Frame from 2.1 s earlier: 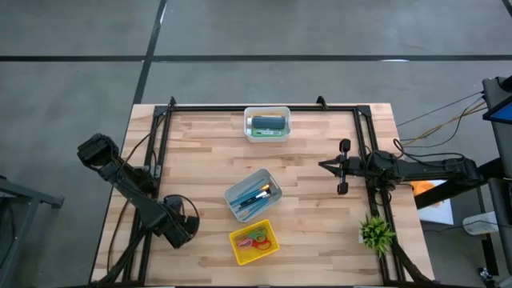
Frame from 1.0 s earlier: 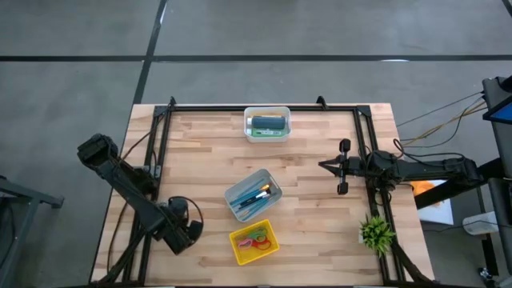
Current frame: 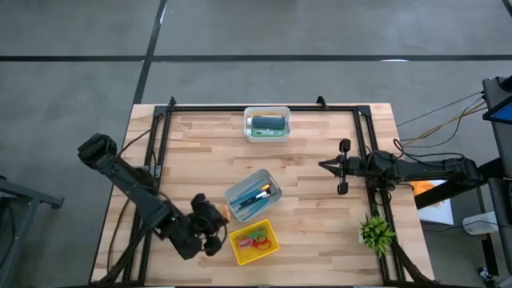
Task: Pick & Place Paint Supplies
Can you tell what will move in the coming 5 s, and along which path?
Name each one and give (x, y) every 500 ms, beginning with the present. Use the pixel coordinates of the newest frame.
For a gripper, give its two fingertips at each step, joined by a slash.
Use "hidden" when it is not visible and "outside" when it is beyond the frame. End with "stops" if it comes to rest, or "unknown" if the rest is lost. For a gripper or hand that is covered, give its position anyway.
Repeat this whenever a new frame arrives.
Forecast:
orange-handled scissors: (222, 214) (238, 224) (248, 233) (254, 237) hidden hidden hidden (254, 235) stops
robot's left gripper: (228, 220)/(228, 220) (243, 230)/(243, 230) (252, 242)/(252, 242) (261, 245)/(261, 245) (262, 239)/(262, 239) (260, 237)/(260, 239) (261, 237)/(261, 242) (253, 216)/(254, 222) (225, 197)/(229, 200) (190, 188)/(195, 189) (172, 198)/(177, 195)

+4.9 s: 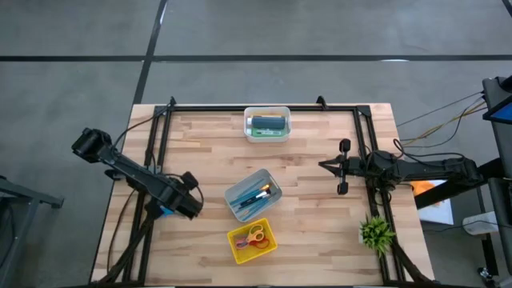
blue-handled scissors: (168, 210) (168, 210) (168, 210) (168, 211) (172, 211) (174, 210) hidden hidden hidden (243, 220) (251, 230)
robot's left gripper: (174, 196)/(178, 193) (170, 204)/(174, 201) (167, 208)/(171, 205) (169, 203)/(174, 200) (172, 202)/(176, 200) (174, 201)/(174, 200) (177, 203)/(178, 202) (196, 193)/(196, 193) (230, 198)/(230, 198) (246, 221)/(246, 221) (252, 235)/(252, 235)

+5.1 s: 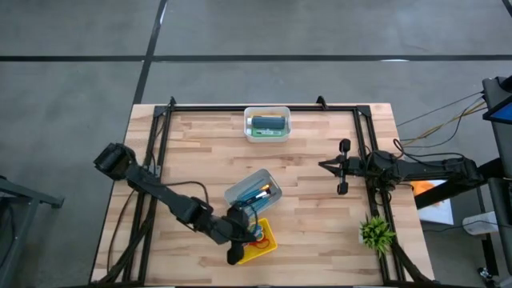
blue-handled scissors: (254, 234) (255, 236) (255, 238) (255, 240) stops
robot's left gripper: (256, 239)/(256, 239) (258, 242)/(258, 242) (257, 240)/(257, 240) (257, 240)/(257, 240) (257, 240)/(258, 244) (262, 242)/(262, 244) (261, 238)/(261, 238) (247, 225)/(247, 225) (213, 204)/(213, 204) (192, 198)/(192, 198) (190, 201)/(190, 201)

